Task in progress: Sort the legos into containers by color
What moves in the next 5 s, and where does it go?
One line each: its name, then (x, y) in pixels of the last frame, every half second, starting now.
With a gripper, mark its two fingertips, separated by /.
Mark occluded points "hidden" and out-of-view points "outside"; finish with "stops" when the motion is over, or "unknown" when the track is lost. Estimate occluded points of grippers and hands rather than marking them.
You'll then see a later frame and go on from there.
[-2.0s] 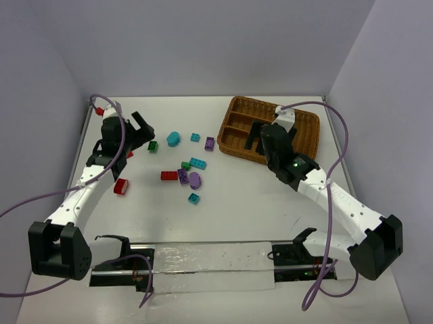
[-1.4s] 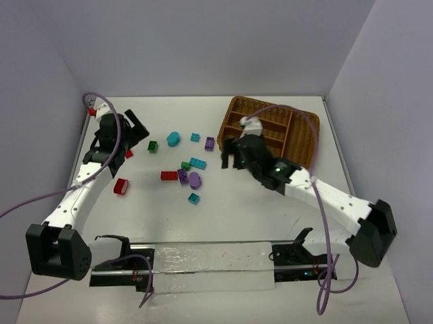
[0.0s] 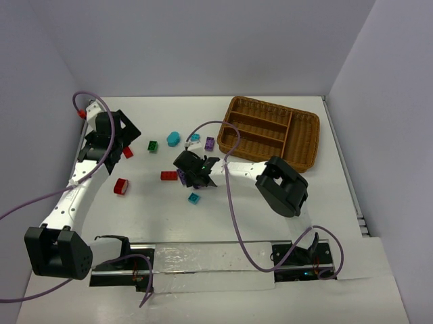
purple oval lego: (196, 181) hidden (239, 118) (249, 107) (250, 105) hidden (262, 113) stops
robot's left gripper: (114, 144)/(133, 130) (115, 144)/(134, 130) (117, 145)/(135, 131) (121, 147)/(140, 133) (123, 147)/(142, 134) (125, 147)/(144, 134) (129, 148)/(149, 136) stops
robot's right gripper: (192, 180)/(202, 178) (200, 166)/(210, 165) (237, 114)/(247, 117) (247, 100)/(256, 103) (245, 102)/(259, 107) (236, 104)/(252, 107) (193, 136)/(208, 135) (199, 142)/(214, 143) (200, 143)/(215, 144) (201, 146)/(213, 147) (202, 140)/(209, 140)

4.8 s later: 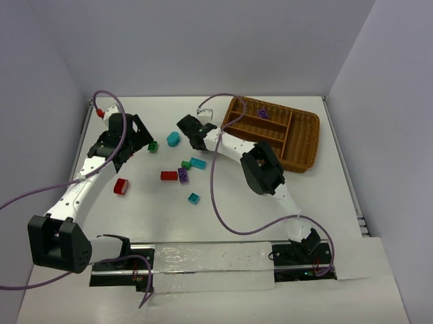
robot's right gripper: (202, 145)/(209, 145) (218, 108)/(226, 110) (261, 107)/(267, 110) (272, 112)/(278, 116) (266, 115)/(281, 123) (189, 153)/(207, 148) (173, 178)/(190, 171) (180, 180)/(189, 176) (184, 163)/(191, 161) (237, 115)/(244, 117) (247, 105)/(253, 107)

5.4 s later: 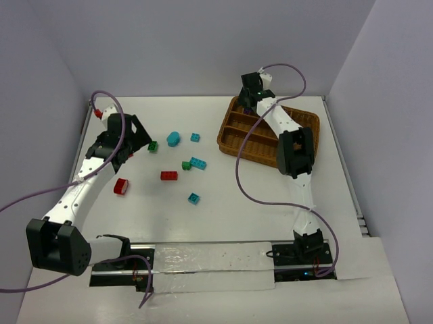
long teal lego brick: (198, 163) (198, 163) (198, 163) (198, 163) (198, 164) (197, 164) (212, 141) (240, 116) (248, 122) stops
robot's right gripper: (243, 103)/(255, 109) (232, 112)/(248, 115) (186, 161)/(204, 155) (190, 162)/(205, 153) (192, 163)/(204, 156) (195, 166)/(202, 162) (195, 154)/(201, 151) (237, 116)/(244, 117) (245, 123)/(252, 125) (242, 120)/(256, 124) (227, 127)/(243, 128)

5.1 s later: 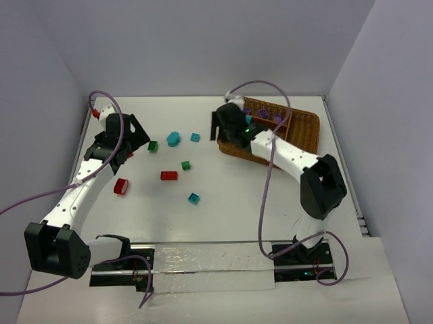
small teal square lego: (194, 198) (194, 198) hidden hidden hidden (259, 129) hidden hidden (254, 128) stops
robot's left gripper: (123, 148)/(143, 136) (123, 148)/(143, 136) (123, 148)/(143, 136) (123, 148)/(143, 136) (123, 148)/(143, 136) (123, 148)/(143, 136) (126, 148)/(146, 136) (136, 139)/(156, 128) (134, 138)/(154, 126) stops
robot's right gripper: (214, 133)/(232, 134) (183, 186)/(202, 180) (186, 202)/(197, 192) (193, 183)/(200, 179) (249, 130)/(256, 132) (259, 122)/(268, 127) (252, 116)/(268, 123) (187, 124)/(205, 122) (186, 136)/(203, 136) (188, 133)/(202, 134) (192, 135)/(200, 136)

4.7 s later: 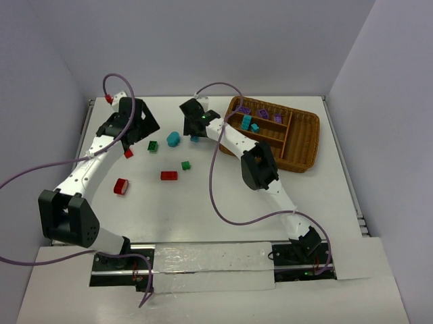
robot's left gripper: (133, 138)/(153, 127) (132, 139)/(152, 128) (132, 142)/(152, 131) (131, 142)/(152, 130) (130, 142)/(151, 130) (130, 142)/(150, 130) (130, 142)/(150, 130) (130, 142)/(150, 130) (130, 142)/(150, 130) (133, 142)/(154, 133) (149, 143)/(170, 136)
robot's right gripper: (189, 133)/(201, 134) (193, 136)/(200, 136) (202, 144)/(204, 144) (190, 137)/(205, 137) (189, 142)/(204, 143) (187, 143)/(203, 143) (188, 143)/(201, 143) (190, 142)/(199, 142) (198, 142)/(205, 142) (243, 121)/(250, 123) (262, 126)/(268, 129)

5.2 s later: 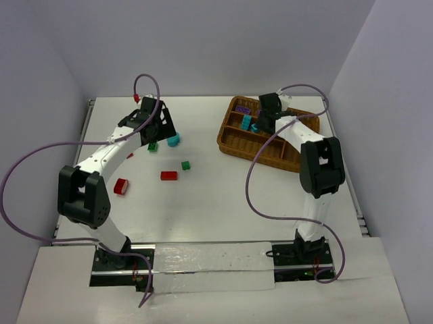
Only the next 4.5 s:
teal oval lego: (173, 139) (173, 139) (173, 139) (176, 141) (184, 135) (207, 109) (232, 106) (238, 117) (236, 124) (236, 124)
robot's left gripper: (150, 140)/(171, 134) (158, 133)/(179, 130) (164, 134)/(183, 134) (172, 137)/(180, 136) (178, 132)/(186, 131) (205, 94)/(214, 93) (229, 105)/(236, 102) (233, 111)/(244, 107) (221, 114)/(236, 110) (174, 142)/(195, 138)
robot's right gripper: (261, 126)/(271, 131) (259, 120)/(275, 127) (262, 110)/(281, 118) (263, 110)/(283, 119) (268, 107)/(288, 116) (276, 111)/(296, 121) (280, 120)/(300, 129) (278, 124)/(299, 133) (273, 125)/(294, 134) (254, 133)/(275, 139)

